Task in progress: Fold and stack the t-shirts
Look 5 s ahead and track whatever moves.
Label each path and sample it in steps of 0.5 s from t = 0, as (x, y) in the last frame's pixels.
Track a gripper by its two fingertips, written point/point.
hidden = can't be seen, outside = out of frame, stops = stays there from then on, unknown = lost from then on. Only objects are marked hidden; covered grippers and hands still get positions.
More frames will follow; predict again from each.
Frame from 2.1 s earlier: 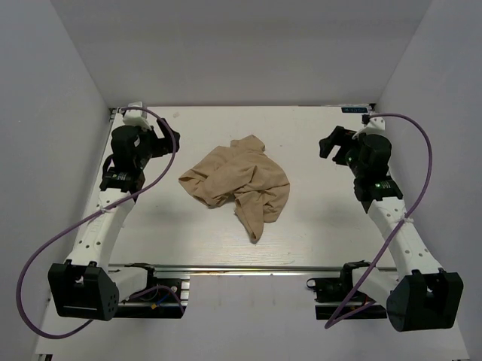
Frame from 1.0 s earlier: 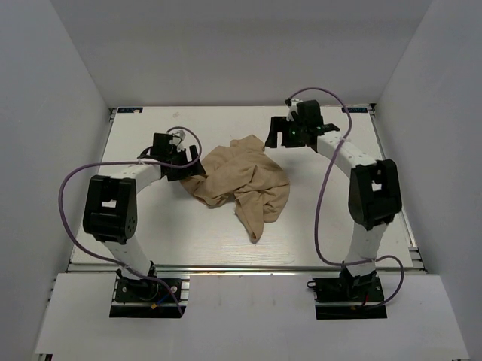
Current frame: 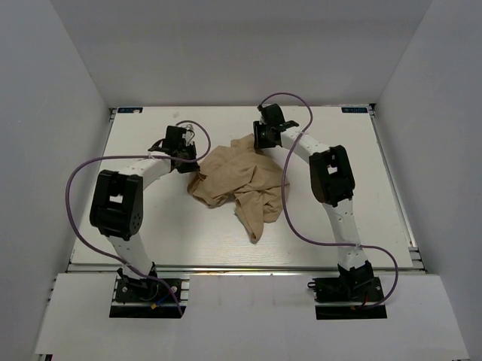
tan t-shirt: (241, 180) (243, 163) (256, 97) (262, 96) (273, 114) (274, 132) (262, 170) (268, 180) (268, 174) stops
robot's left gripper: (199, 169)/(199, 169) (192, 144)/(192, 144) (169, 74)/(169, 74) (125, 48)/(125, 48) (84, 48)/(84, 48) (87, 49)/(87, 49) (169, 94)/(169, 94) (189, 132)/(189, 132) (185, 117)/(196, 115) (177, 117)/(199, 115) (201, 158)/(221, 156)
robot's right gripper: (256, 147)/(262, 146) (267, 132)/(267, 132) (331, 41)/(331, 41) (422, 15)/(422, 15) outside outside (335, 70)/(335, 70) (308, 111)/(308, 111) (302, 102)/(305, 101) (300, 109)/(322, 108) (306, 179)/(328, 184)

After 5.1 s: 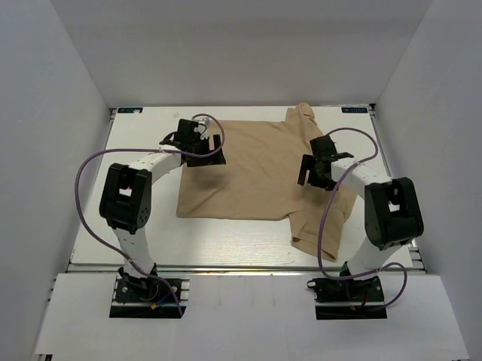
tan t-shirt: (268, 175) (271, 165) (273, 161) (273, 161) (273, 161) (271, 159) (272, 148) (272, 143) (267, 163) (267, 171) (267, 161)
robot's left gripper: (205, 164)/(224, 162) (207, 154)/(226, 151) (205, 153)/(224, 151) (177, 198)/(199, 192) (183, 204)/(192, 201) (191, 202)/(191, 202) (194, 148)/(194, 148) (187, 120)/(187, 120) (182, 204)/(182, 204) (184, 194)/(184, 194) (184, 161)/(184, 161)
robot's right gripper: (304, 184)/(326, 188) (301, 164)/(322, 168) (304, 163)/(325, 166) (319, 191)/(341, 200) (323, 213)/(344, 223) (332, 218)/(332, 218) (341, 160)/(341, 160) (352, 131)/(352, 131) (342, 227)/(342, 227) (336, 203)/(336, 203) (333, 160)/(333, 160)

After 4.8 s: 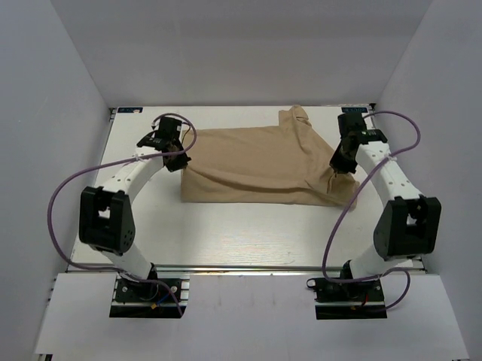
tan t-shirt: (267, 162) (267, 160) (267, 159) (267, 159) (267, 159) (267, 159) (267, 159) (265, 172) (265, 194) stops
robot's left gripper: (183, 166)/(183, 166) (185, 155)/(191, 153) (174, 153)/(194, 143) (178, 171)/(198, 163) (177, 169)/(198, 161) (180, 167)/(200, 159) (193, 162)/(212, 155) (199, 185)/(218, 179) (184, 189)/(206, 183) (174, 153)/(195, 146) (175, 156)/(191, 152)
robot's right gripper: (338, 172)/(338, 172) (320, 146)/(328, 149) (311, 157)/(332, 164) (309, 170)/(316, 173) (305, 150)/(305, 150) (286, 139)/(294, 141) (297, 147)/(315, 152) (311, 183)/(330, 192) (314, 192)/(334, 202) (309, 136)/(326, 141) (303, 144)/(316, 145)

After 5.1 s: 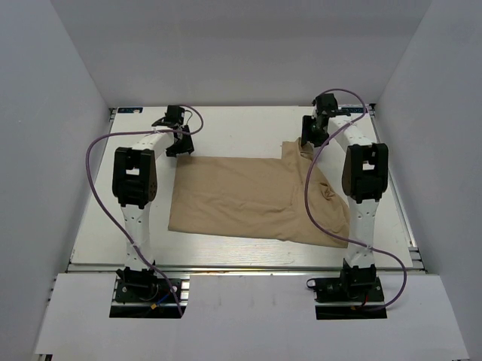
tan t-shirt: (265, 198) (267, 194) (270, 184) (272, 180) stops
robot's left gripper: (176, 156)/(189, 153) (185, 154)/(185, 154) (185, 151)/(185, 151) (184, 140)/(184, 140) (179, 143)/(192, 140) (178, 148)/(199, 144) (208, 161)/(224, 158) (208, 165)/(224, 162) (209, 165)/(225, 163) (181, 145)/(202, 142) (170, 155)/(190, 150)
robot's right gripper: (303, 145)/(315, 146) (309, 139)/(309, 139) (307, 116)/(307, 116) (310, 119)/(310, 119) (299, 116)/(317, 107) (305, 112)/(322, 111) (302, 127)/(305, 128) (314, 116)/(317, 116) (312, 106)/(327, 102) (307, 109)/(322, 109) (304, 119)/(317, 119)

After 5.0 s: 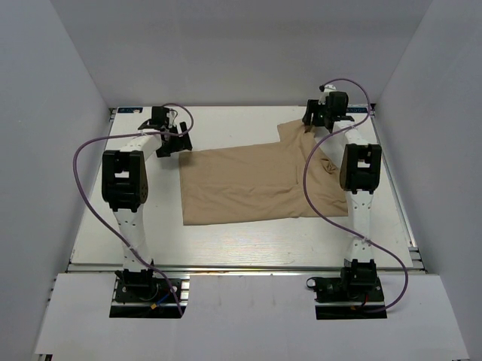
tan t-shirt: (273, 180) (273, 180) (273, 182) (272, 187) (273, 193) (273, 193) (273, 193) (273, 193) (269, 195) (255, 196) (255, 195)
robot's left gripper: (170, 155)/(190, 150) (188, 153)/(188, 153) (188, 147)/(188, 147) (183, 161)/(183, 161) (181, 169)/(181, 169) (160, 187)/(181, 177) (183, 170)/(202, 163) (207, 185)/(225, 182) (217, 233)/(236, 233) (223, 255)/(243, 263) (230, 198)/(253, 206)
robot's right gripper: (304, 119)/(317, 119) (306, 118)/(306, 118) (310, 114)/(310, 114) (318, 146)/(318, 146) (335, 164)/(335, 164) (334, 184)/(356, 192) (316, 168)/(337, 173) (305, 178)/(324, 183) (288, 143)/(305, 149) (250, 138)/(265, 138) (264, 126)/(284, 125)

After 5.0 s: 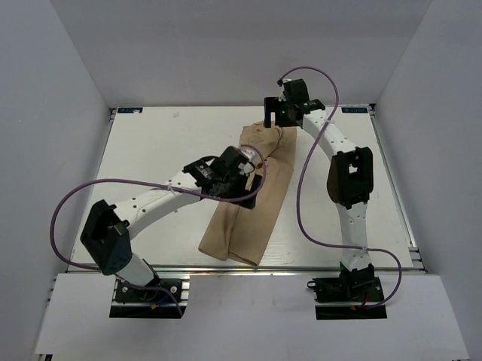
tan t-shirt: (255, 195) (255, 195) (256, 192) (267, 178) (272, 172) (272, 171) (272, 171) (272, 173) (274, 179) (276, 172) (279, 162)
robot's left gripper: (230, 197)/(253, 205) (198, 165)/(222, 163) (200, 167)/(223, 166) (211, 173)/(232, 174) (203, 181)/(225, 180) (208, 207)/(228, 209) (215, 215)/(232, 217) (227, 225)/(229, 226) (227, 238)/(227, 238) (240, 200)/(240, 200) (253, 165)/(253, 165)
robot's right gripper: (264, 126)/(284, 125) (257, 145)/(276, 144) (260, 144)/(280, 143) (280, 127)/(299, 129) (276, 133)/(294, 127) (270, 200)/(288, 194) (263, 235)/(279, 233) (269, 237)/(272, 237) (268, 248)/(268, 248) (270, 230)/(270, 230) (280, 196)/(280, 196)

